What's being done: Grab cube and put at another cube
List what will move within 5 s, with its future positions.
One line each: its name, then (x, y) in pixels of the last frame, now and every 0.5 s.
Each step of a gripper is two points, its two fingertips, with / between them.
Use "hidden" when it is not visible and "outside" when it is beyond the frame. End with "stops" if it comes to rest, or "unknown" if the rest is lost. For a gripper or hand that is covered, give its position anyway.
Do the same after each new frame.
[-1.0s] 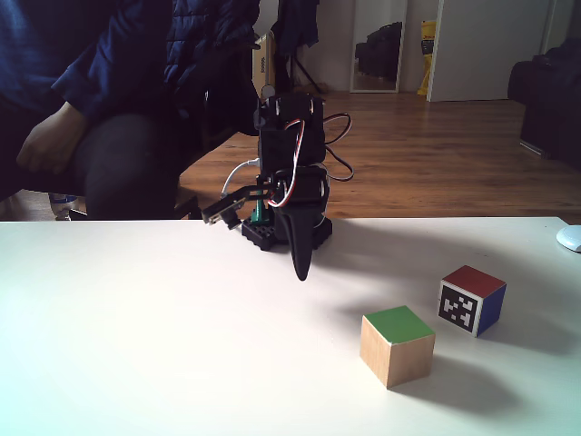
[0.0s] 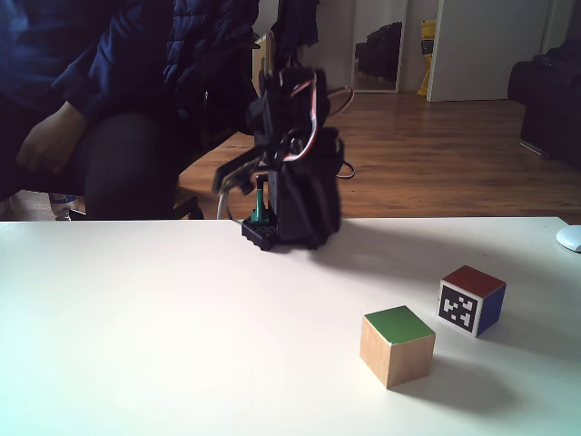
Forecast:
green-topped wooden cube: (397, 346) (397, 346) (397, 346) (397, 346) (397, 343) (399, 337) (442, 248) (461, 237) (470, 249) (478, 260) (481, 261)
gripper: (322, 251)/(333, 242) (344, 231)/(376, 242) (378, 273)/(423, 311) (373, 316)/(417, 371) (379, 329)/(412, 374) (380, 335)/(402, 366) (434, 234)/(467, 246) (446, 228)/(479, 240) (457, 247)/(490, 264) (459, 254)/(492, 272) (459, 253)/(504, 277)

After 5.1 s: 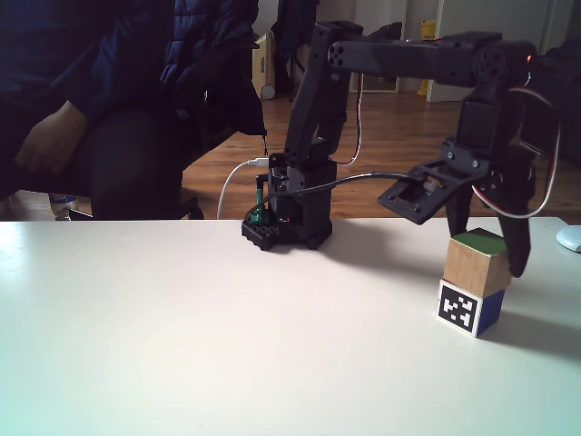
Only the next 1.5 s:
gripper: (460, 250)/(509, 277) (470, 178)/(524, 184) (331, 175)/(346, 147) (298, 279)/(298, 279)

